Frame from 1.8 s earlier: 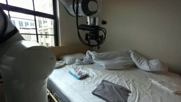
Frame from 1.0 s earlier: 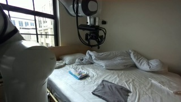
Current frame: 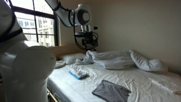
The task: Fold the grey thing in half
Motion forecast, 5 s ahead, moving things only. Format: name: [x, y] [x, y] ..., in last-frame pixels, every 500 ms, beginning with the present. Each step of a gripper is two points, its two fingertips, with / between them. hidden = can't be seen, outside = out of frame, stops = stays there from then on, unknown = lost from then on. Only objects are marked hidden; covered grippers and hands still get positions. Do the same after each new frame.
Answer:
gripper: [95, 51]/[87, 50] [92, 58]/[85, 57] [92, 58]/[85, 57] [93, 59]/[85, 58] [94, 59]/[87, 60] [96, 65]/[89, 66] [98, 71]/[91, 72] [93, 69]/[86, 70] [89, 69]/[83, 70] [92, 75]/[88, 77] [96, 78]/[93, 79]

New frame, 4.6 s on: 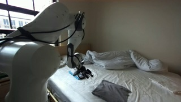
gripper: [93, 76]/[89, 78] [96, 78]/[93, 80] [99, 78]/[96, 82] [101, 80]/[97, 84] [101, 81]/[98, 86] [103, 82]/[99, 87] [104, 82]/[101, 86] [106, 82]/[102, 87] [105, 85]/[104, 88] stops

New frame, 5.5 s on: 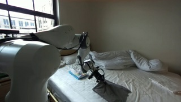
grey cloth: [113, 91] [114, 92] [115, 92] [115, 93] [116, 93] [117, 94] [117, 95] [118, 95] [119, 95] [121, 95] [121, 95]
gripper: [106, 84]/[105, 84] [111, 83]/[110, 84] [113, 87]/[113, 87] [115, 90]/[114, 91] [118, 92]/[117, 92] [117, 96]/[116, 96] [117, 98]/[116, 98] [117, 99]/[116, 98] [121, 100]/[120, 100] [121, 101]/[121, 100] [125, 101]/[124, 101]

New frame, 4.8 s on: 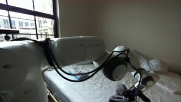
gripper: [123, 101]/[122, 100] [126, 101]/[125, 101] outside/[123, 99] [134, 101]/[127, 96] [137, 94]/[128, 89] [130, 90]/[123, 86] [122, 86]/[116, 82] [122, 85]/[115, 81] [128, 77]/[123, 76] [127, 72]/[126, 72] [128, 70]/[127, 70]

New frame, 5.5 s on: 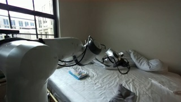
gripper: [130, 68]/[129, 68] [129, 69]/[128, 69] [123, 72]/[123, 72] [123, 72]/[123, 73] [124, 77]/[123, 77] [126, 83]/[125, 83] [124, 87]/[124, 88] [121, 88]/[120, 89] [118, 88]/[118, 88] [119, 90]/[118, 90] [120, 91]/[119, 91]

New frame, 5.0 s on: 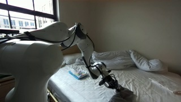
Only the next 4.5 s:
gripper: [120, 91]/[119, 91] [120, 87]/[120, 87] [117, 91]/[117, 91] [115, 95]/[115, 95] [113, 101]/[112, 101] [112, 101]/outside outside outside [118, 95]/[118, 95] [114, 90]/[114, 90]

